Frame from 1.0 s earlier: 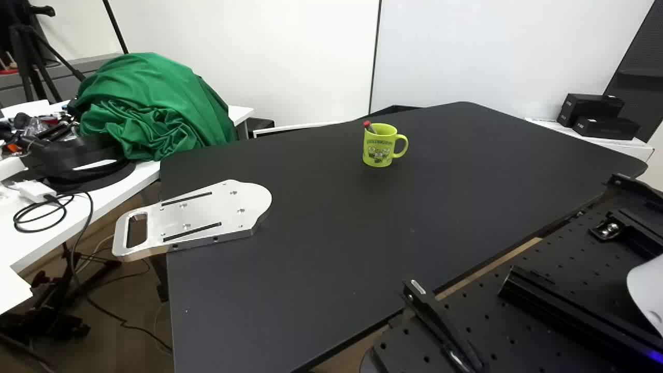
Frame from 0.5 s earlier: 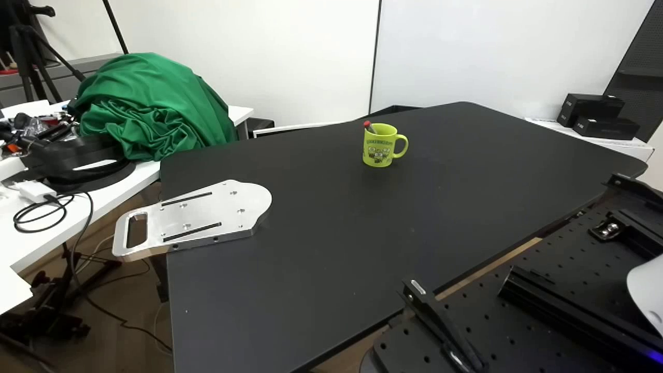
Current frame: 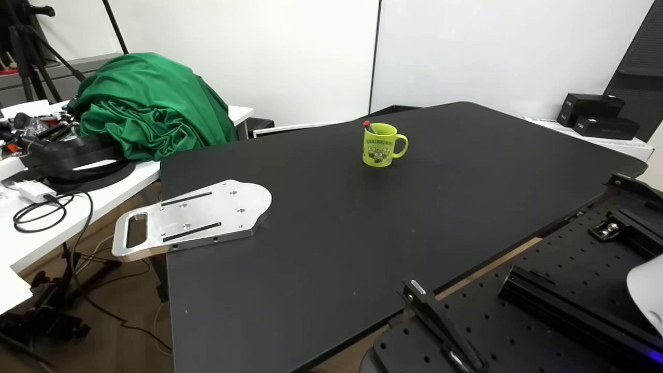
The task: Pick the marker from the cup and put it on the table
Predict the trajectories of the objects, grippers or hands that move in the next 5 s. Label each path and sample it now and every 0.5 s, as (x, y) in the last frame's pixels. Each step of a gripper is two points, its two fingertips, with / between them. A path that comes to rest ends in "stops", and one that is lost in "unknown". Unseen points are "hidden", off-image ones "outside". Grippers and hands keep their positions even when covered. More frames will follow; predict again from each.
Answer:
gray marker with red cap: (378, 142) (378, 142) (378, 142) (378, 142) (378, 142) (378, 142) (378, 142) (378, 142) (378, 142) (379, 134) (381, 116)
gripper: outside outside outside/(414, 12) (391, 34)/(394, 53) (385, 62)/(387, 80) (384, 88)/(386, 105) (369, 104)/(370, 121) (363, 111)/(363, 128) (366, 113)/(365, 131) (371, 121)/(370, 131) (371, 123)/(370, 127)

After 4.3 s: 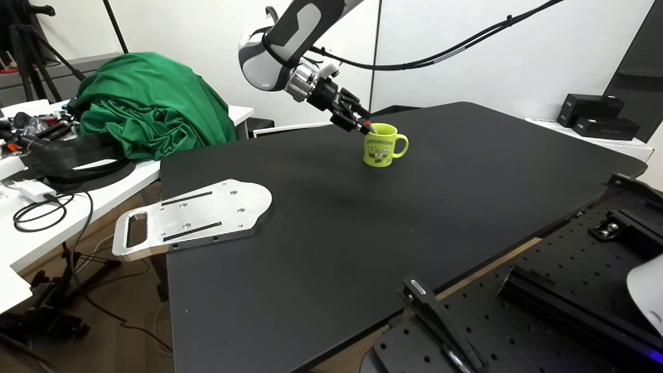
gray marker with red cap: (378, 142) (380, 124) (382, 106) (385, 86) (429, 58) (469, 75) (484, 105) (486, 132) (493, 152) (487, 166) (486, 167)
gripper: (369, 118)/(368, 131) (372, 124)/(371, 129) (371, 116)/(370, 120) (377, 64)/(375, 68) (424, 27)/(421, 30) (471, 52)/(467, 54) (483, 86)/(479, 88) (481, 111)/(477, 113) (488, 134)/(484, 135) (488, 135)/(480, 137) (461, 90)/(445, 95)

